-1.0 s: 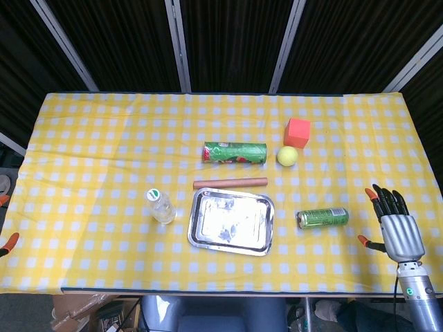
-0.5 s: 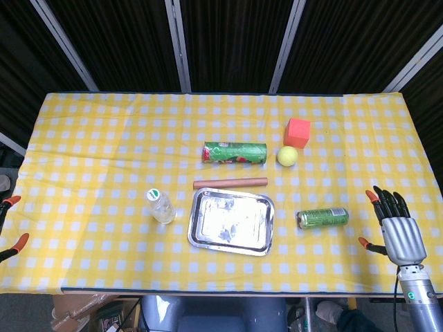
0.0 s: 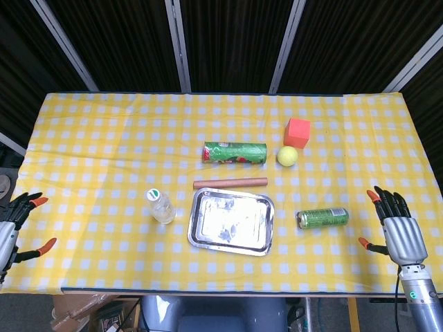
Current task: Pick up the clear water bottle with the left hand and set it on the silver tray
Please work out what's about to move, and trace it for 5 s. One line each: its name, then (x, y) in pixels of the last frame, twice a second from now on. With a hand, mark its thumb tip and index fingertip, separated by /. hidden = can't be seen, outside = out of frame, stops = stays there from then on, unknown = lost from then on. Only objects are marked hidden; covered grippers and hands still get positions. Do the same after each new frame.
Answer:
clear water bottle: (161, 207) (161, 207) (163, 208) (163, 208) (170, 206) (179, 209) (151, 217) (150, 218) (152, 219) (128, 212) (141, 212)
left robot hand: (56, 239)/(48, 199) (134, 226)/(132, 185) (161, 221)/(161, 189) (174, 217)/(177, 197) (182, 215)/(185, 199) (193, 221)/(199, 202) (166, 229)/(173, 210) (163, 229)/(169, 213) (168, 233)/(176, 213) (145, 223)/(151, 205) (157, 222)/(161, 205)
right robot hand: (359, 238)/(367, 190) (354, 239)/(361, 192) (352, 240)/(359, 192) (352, 240)/(359, 192) (352, 240)/(358, 192) (352, 240)/(359, 192) (352, 240)/(358, 192) (353, 240)/(360, 191) (352, 240)/(358, 192) (350, 241)/(356, 193) (349, 242)/(355, 194)

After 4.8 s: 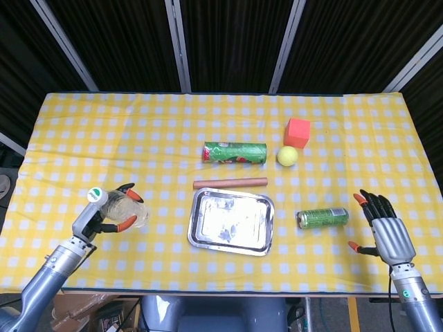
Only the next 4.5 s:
clear water bottle: (120, 207) (172, 219) (190, 221) (100, 198) (150, 206) (218, 216) (225, 220) (224, 226) stops
left robot hand: (136, 216)/(141, 200) (187, 230)/(192, 214) (205, 234)/(210, 217) (117, 205)/(119, 189) (165, 214)/(168, 198) (231, 223)/(233, 208) (237, 227)/(238, 212) (234, 244)/(238, 207) (187, 237)/(188, 187) (32, 206)/(13, 171)
right robot hand: (348, 242)/(354, 194) (350, 242)/(356, 193) (351, 242)/(357, 193) (348, 242)/(355, 193) (350, 240)/(357, 192) (353, 240)/(361, 192) (354, 239)/(362, 191) (353, 239)/(361, 191) (352, 240)/(360, 192) (359, 236)/(368, 188)

